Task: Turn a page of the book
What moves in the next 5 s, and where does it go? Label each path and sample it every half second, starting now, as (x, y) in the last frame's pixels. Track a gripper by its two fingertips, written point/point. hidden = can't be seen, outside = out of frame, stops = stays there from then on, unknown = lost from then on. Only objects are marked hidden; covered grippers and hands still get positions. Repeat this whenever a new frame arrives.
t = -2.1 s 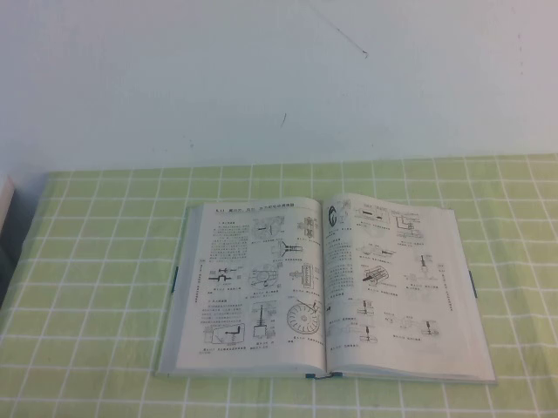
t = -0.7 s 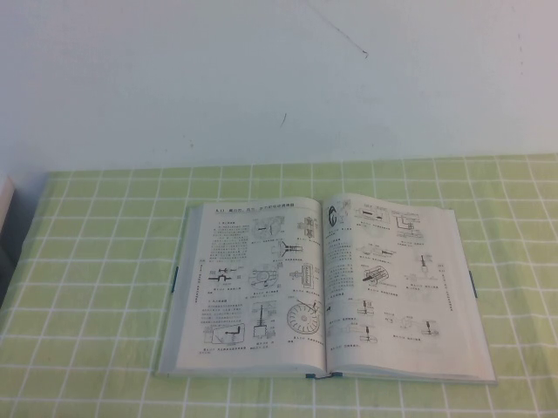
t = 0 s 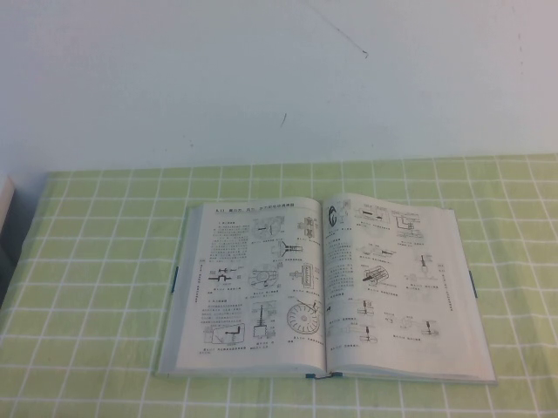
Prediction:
robot's left gripper: outside outside outside outside outside (28, 280)/(29, 280) (162, 223)/(162, 223) (305, 257)/(305, 257) (297, 297)/(297, 297) stops
robot's right gripper: outside outside outside outside outside outside outside (489, 236)/(490, 235) (448, 274)/(474, 268) (429, 286)/(454, 286) (424, 288)/(449, 289)

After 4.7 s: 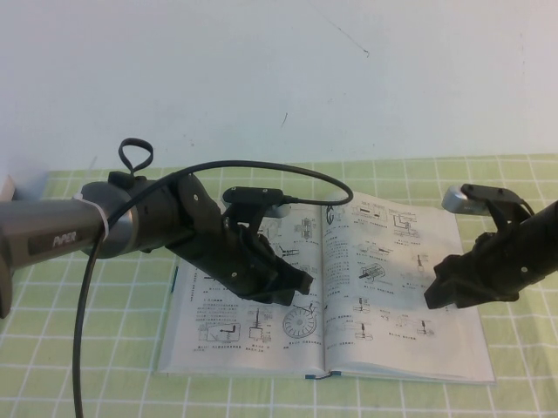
printed book page: (394, 284) (394, 284) (394, 284) (394, 284) (394, 284) (392, 283) (386, 281) (381, 279) (389, 282) stops
robot's right gripper: (427, 291)/(451, 291) (424, 286)/(449, 289) (428, 292)/(454, 296) (424, 293)/(449, 297) (428, 299)/(452, 303) (433, 305)/(457, 309) (414, 300)/(435, 307) (406, 293)/(427, 301) (405, 290)/(423, 297) (469, 284)/(469, 284) (418, 296)/(436, 300)

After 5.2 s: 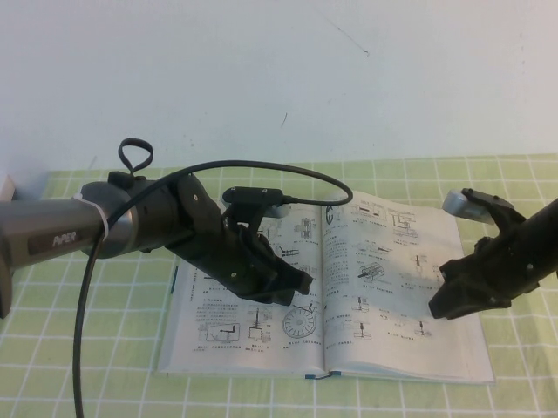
printed book page: (392, 283) (392, 283) (392, 283) (391, 283) (388, 282) (386, 281) (382, 279) (374, 276) (369, 274) (361, 270) (359, 268)
robot's left gripper: (296, 298)/(296, 298) (295, 298)/(295, 298) (295, 298)/(295, 298) (296, 298)/(296, 298) (295, 298)/(295, 298) (295, 298)/(295, 298) (295, 298)/(295, 298) (296, 298)/(296, 298) (293, 275)/(293, 275) (294, 229)/(294, 229) (382, 267)/(382, 267)
robot's right gripper: (430, 304)/(443, 305) (484, 280)/(484, 280) (444, 277)/(458, 278) (428, 291)/(449, 295) (422, 288)/(442, 294) (420, 288)/(439, 295) (417, 286)/(434, 293) (407, 285)/(423, 294) (397, 279)/(411, 287) (385, 273)/(398, 281) (371, 261)/(384, 268)

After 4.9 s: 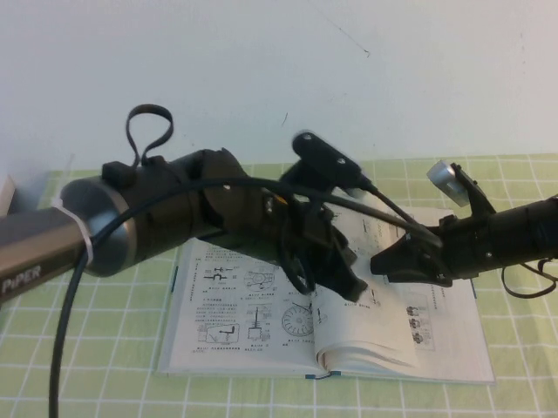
printed book page: (361, 269) (350, 266) (345, 264) (345, 264) (345, 264) (346, 264) (352, 264) (357, 264) (358, 264) (344, 259) (330, 255)
robot's left gripper: (357, 253)/(357, 253) (445, 301)/(445, 301) (439, 329)/(439, 329) (420, 336)/(420, 336) (430, 362)/(430, 362) (417, 362)/(417, 362) (417, 362)/(417, 362) (417, 362)/(417, 362) (417, 362)/(417, 362) (416, 361)/(416, 362) (375, 335)/(375, 335)
robot's right gripper: (373, 258)/(386, 266) (364, 268)/(376, 276) (361, 268)/(371, 276) (360, 268)/(371, 276) (360, 268)/(370, 276) (359, 268)/(370, 276) (377, 262)/(387, 271) (396, 264)/(402, 269) (419, 262)/(419, 262) (424, 268)/(424, 268) (426, 270)/(426, 270)

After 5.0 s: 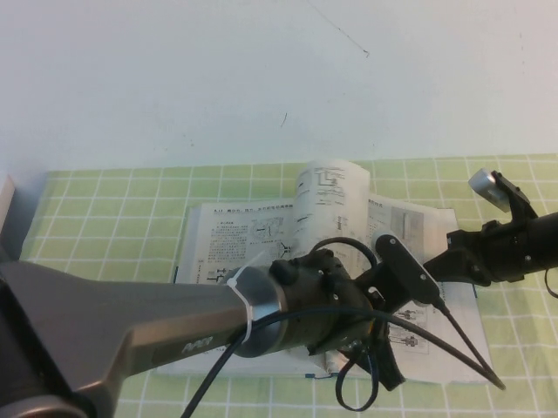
printed book page: (330, 255) (278, 271) (247, 280) stops
robot's left gripper: (375, 335)/(375, 335) (301, 278)/(301, 278) (330, 276)/(330, 276) (340, 312)/(340, 312) (325, 195)/(325, 195) (127, 239)/(127, 239) outside outside stops
robot's right gripper: (426, 270)/(426, 270) (425, 272)/(425, 272) (447, 239)/(447, 239) (471, 211)/(471, 211) (519, 165)/(519, 165) outside outside outside outside outside outside

